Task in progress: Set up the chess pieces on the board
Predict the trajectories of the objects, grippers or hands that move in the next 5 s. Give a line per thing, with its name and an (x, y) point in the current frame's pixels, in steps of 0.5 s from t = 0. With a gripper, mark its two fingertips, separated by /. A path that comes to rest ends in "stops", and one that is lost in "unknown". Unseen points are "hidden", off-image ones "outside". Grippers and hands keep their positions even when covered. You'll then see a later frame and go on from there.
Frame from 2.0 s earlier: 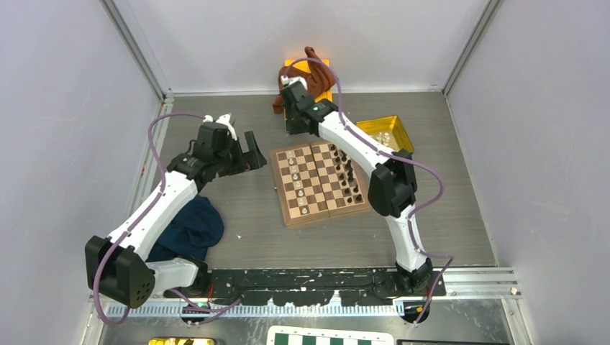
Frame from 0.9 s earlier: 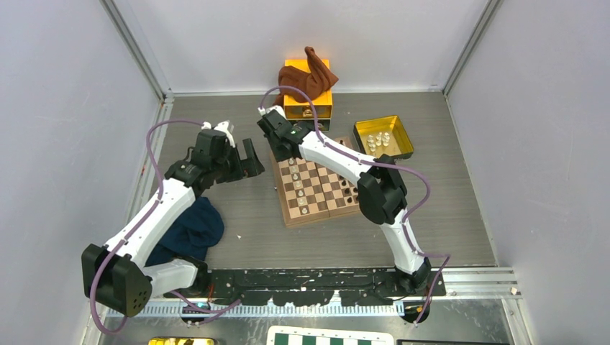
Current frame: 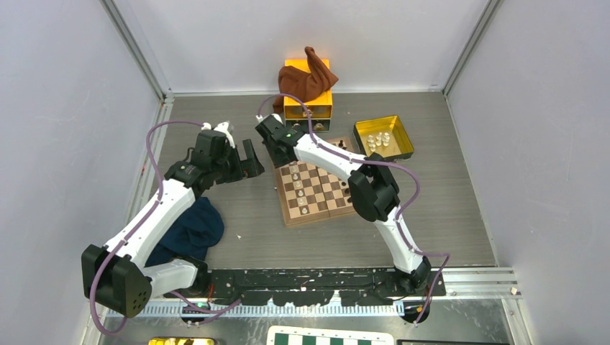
robot's right gripper: (280, 164)/(283, 162) (281, 162)/(285, 161) (280, 162)/(284, 160) (280, 162)/(284, 160) (279, 162)/(285, 160) (279, 163)/(285, 160) (278, 159)/(285, 156) (291, 133)/(300, 130) (359, 113)/(371, 114) (377, 121)/(389, 124) (380, 127)/(391, 131)

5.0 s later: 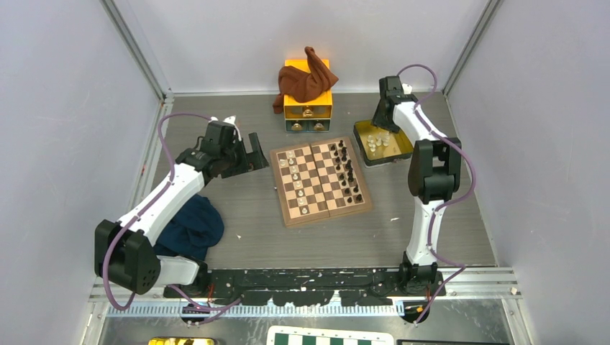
white chess piece: (386, 136) (386, 136) (386, 136) (386, 136) (386, 136) (386, 136) (391, 136) (393, 131) (395, 122) hidden hidden
robot's right gripper: (380, 128)/(391, 132) (384, 130)/(393, 134) (384, 133)/(391, 136) (386, 135)/(391, 137) (387, 137)/(391, 138) (388, 135)/(390, 137) (393, 136)/(396, 137) (394, 133)/(397, 134) (399, 118)/(402, 119) (359, 123)/(362, 124) (315, 147)/(319, 147)

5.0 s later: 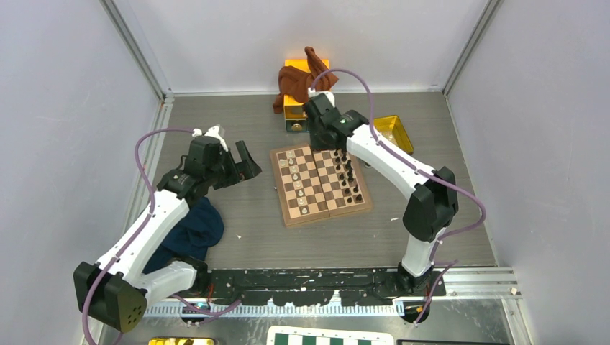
robot's right gripper: (317, 146)/(320, 146) (295, 167)/(298, 166) (287, 173)/(290, 172) (284, 175)/(287, 174) (284, 175)/(287, 174) (285, 175)/(288, 174) (285, 176)/(288, 175) (285, 176)/(288, 175) (285, 177)/(288, 176) (284, 178)/(290, 176) (281, 173)/(287, 170)

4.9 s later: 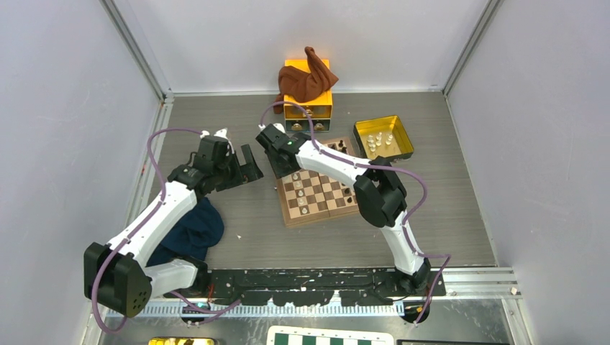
white chess piece: (389, 140) (389, 140) (389, 140) (389, 140) (389, 140) (389, 140) (389, 140) (389, 140) (392, 133) (354, 127) hidden
robot's right gripper: (282, 175)/(288, 172) (285, 156)/(292, 154) (358, 120)/(370, 121) (387, 126)/(398, 129) (388, 137)/(398, 140) (387, 136)/(397, 140) (388, 135)/(395, 138) (389, 137)/(392, 138) (392, 131)/(395, 132) (362, 117)/(365, 118) (297, 155)/(300, 154)

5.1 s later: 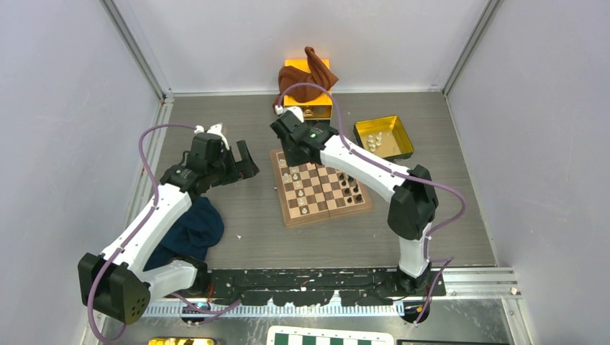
robot's right gripper: (293, 160)/(297, 159) (284, 175)/(287, 174) (285, 182)/(288, 181) (285, 183)/(288, 181) (287, 183)/(290, 181) stops

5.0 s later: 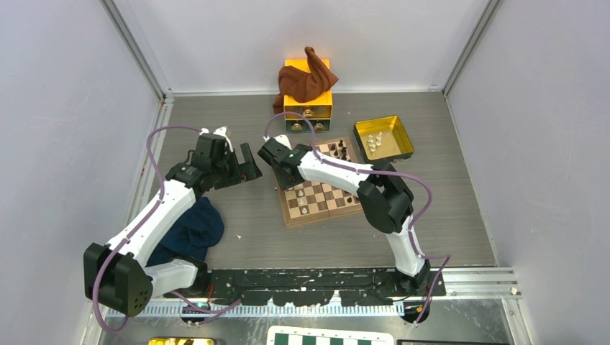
white chess piece: (379, 136) (379, 136) (379, 136) (379, 136) (379, 136) (379, 136) (379, 136) (379, 136) (379, 136) (379, 135) (377, 118)
robot's left gripper: (235, 180)/(260, 173) (235, 180)/(260, 172) (235, 173)/(260, 165) (243, 158)/(269, 151) stops
robot's right gripper: (288, 185)/(294, 183) (289, 181)/(295, 178) (318, 134)/(326, 133) (373, 120)/(382, 122) (378, 129)/(386, 131) (380, 129)/(388, 132) (378, 130)/(385, 132) (378, 133)/(383, 135) (380, 133)/(381, 134) (381, 133)/(382, 133) (377, 117)/(378, 118)

